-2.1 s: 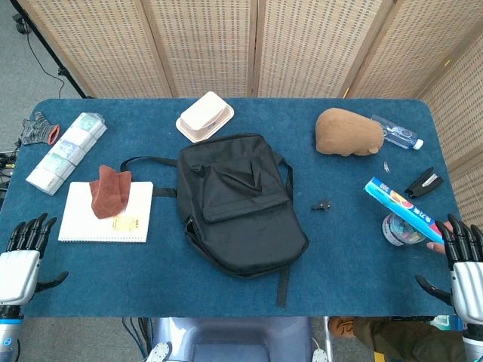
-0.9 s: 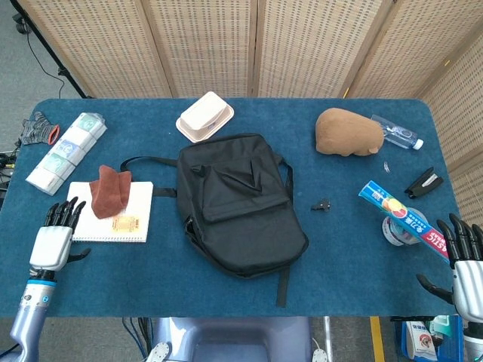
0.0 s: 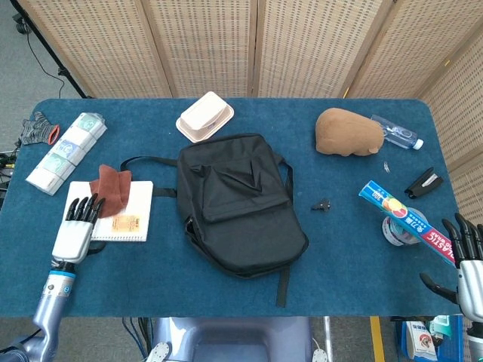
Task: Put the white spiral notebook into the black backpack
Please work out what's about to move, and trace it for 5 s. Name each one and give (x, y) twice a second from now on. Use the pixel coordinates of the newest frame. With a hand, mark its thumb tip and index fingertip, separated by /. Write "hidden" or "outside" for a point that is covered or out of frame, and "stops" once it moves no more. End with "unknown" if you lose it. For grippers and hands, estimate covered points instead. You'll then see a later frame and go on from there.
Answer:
white spiral notebook: (106, 211) (104, 195) (103, 190) (100, 189) (98, 187) (96, 188) (92, 189) (92, 186) (95, 174) (89, 163) (86, 163)
rust-red cloth: (110, 191) (110, 175) (110, 172) (109, 170) (109, 170) (110, 175) (114, 182) (118, 181) (132, 195) stops
left robot hand: (105, 242)/(104, 198) (99, 221)/(102, 192) (96, 213)/(98, 185) (91, 209)/(92, 181) (88, 205)/(91, 184) (85, 201)/(91, 189) (79, 194)/(87, 183) (76, 190)/(86, 179) (66, 181)/(75, 165) (59, 170)/(70, 154) (56, 170)/(68, 154)
right robot hand: (420, 274)/(443, 219) (421, 275)/(444, 219) (420, 275)/(442, 221) (418, 276)/(440, 221) (417, 277)/(439, 222) (416, 277)/(437, 222) (415, 278)/(436, 222) (414, 278)/(435, 222) (408, 279)/(423, 224) (370, 280)/(360, 227) (322, 275)/(301, 230)

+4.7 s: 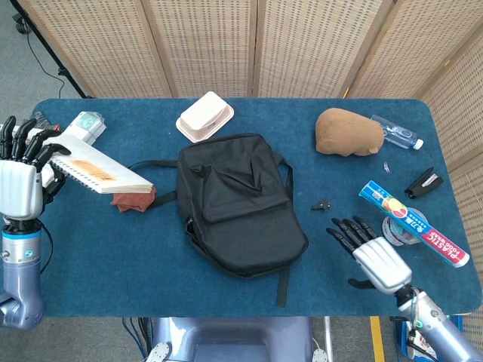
white spiral notebook: (88, 162) (85, 164) (83, 167) (85, 170) (87, 178) (106, 202) (141, 233) (173, 262) (200, 275) (222, 273) (226, 270)
left robot hand: (58, 169)/(70, 153) (55, 171)/(66, 155) (53, 173)/(64, 157) (55, 177)/(66, 161) (56, 185)/(67, 168) (74, 210)/(88, 191) (109, 240)/(125, 220) (139, 263)/(158, 246) (170, 273)/(187, 260) (199, 270)/(214, 260) (211, 267)/(223, 260)
right robot hand: (349, 281)/(328, 229) (304, 272)/(284, 230) (267, 264)/(249, 230) (263, 260)/(252, 231) (250, 256)/(239, 233) (240, 244)/(229, 222) (240, 223)/(232, 203) (236, 205)/(230, 186) (229, 199)/(225, 179) (224, 201)/(218, 180) (221, 203)/(215, 181)

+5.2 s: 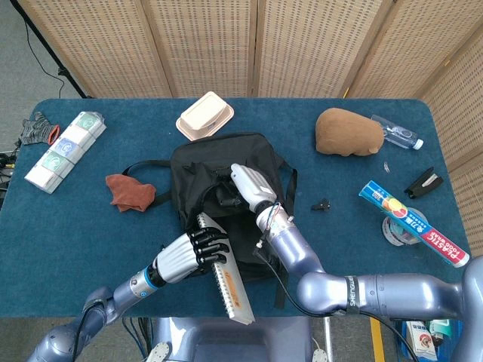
white spiral notebook: (226, 269) (225, 263) (223, 256) (218, 239) (212, 205) (212, 203) (212, 208) (213, 212) hidden hidden hidden
black backpack: (229, 205) (228, 204) (228, 204) (228, 201) (222, 190) (223, 190) (221, 192) (220, 194) stops
left robot hand: (214, 266)/(226, 260) (209, 257)/(218, 251) (204, 244)/(211, 238) (197, 228)/(202, 218) (189, 207)/(183, 187) (190, 210)/(185, 186) (186, 219)/(183, 190) (171, 238)/(174, 211) (143, 245)/(149, 209) (122, 231)/(123, 191) (112, 219)/(107, 179)
right robot hand: (220, 203)/(214, 181) (214, 221)/(206, 199) (211, 230)/(202, 207) (210, 231)/(200, 208) (208, 234)/(198, 211) (211, 234)/(201, 212) (219, 231)/(208, 209) (225, 233)/(215, 213) (234, 239)/(224, 219) (235, 265)/(220, 231) (253, 283)/(237, 234)

